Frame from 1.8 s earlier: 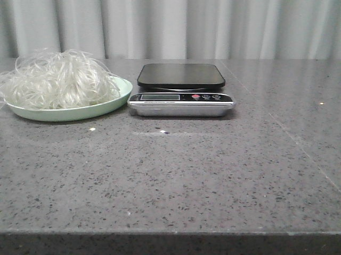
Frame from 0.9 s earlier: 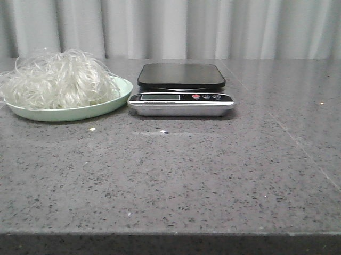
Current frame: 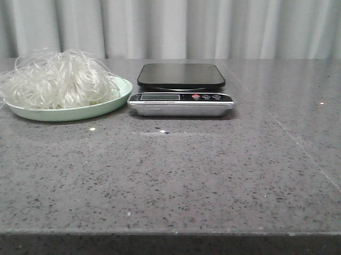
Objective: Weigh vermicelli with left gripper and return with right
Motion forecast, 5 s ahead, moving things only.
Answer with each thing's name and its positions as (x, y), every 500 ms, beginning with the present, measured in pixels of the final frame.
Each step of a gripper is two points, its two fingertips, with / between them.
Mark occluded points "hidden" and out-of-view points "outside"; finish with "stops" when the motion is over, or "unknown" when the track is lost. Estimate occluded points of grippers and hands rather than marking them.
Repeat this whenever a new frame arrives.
white vermicelli bundle: (60, 82) (60, 82) (60, 82) (61, 84) (78, 64) (124, 47) (181, 59) (182, 57) stops
left gripper: outside outside (35, 41)/(85, 40) (41, 61)/(90, 61) (67, 48)/(100, 49) (117, 28)/(134, 29) (175, 43)/(192, 41) outside outside outside outside

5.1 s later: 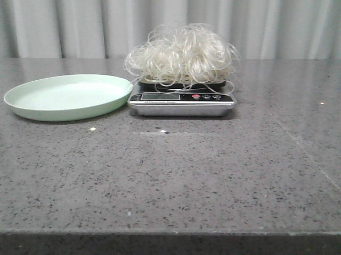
white vermicelli bundle: (182, 56) (182, 56) (182, 56) (182, 56) (182, 56) (181, 58) (180, 34) (96, 25) (78, 79) stops
right gripper: outside outside outside outside (192, 7)/(232, 16) (184, 42)/(224, 45) (177, 22)/(194, 22) (97, 8)/(108, 8) (69, 52)/(106, 51) outside outside

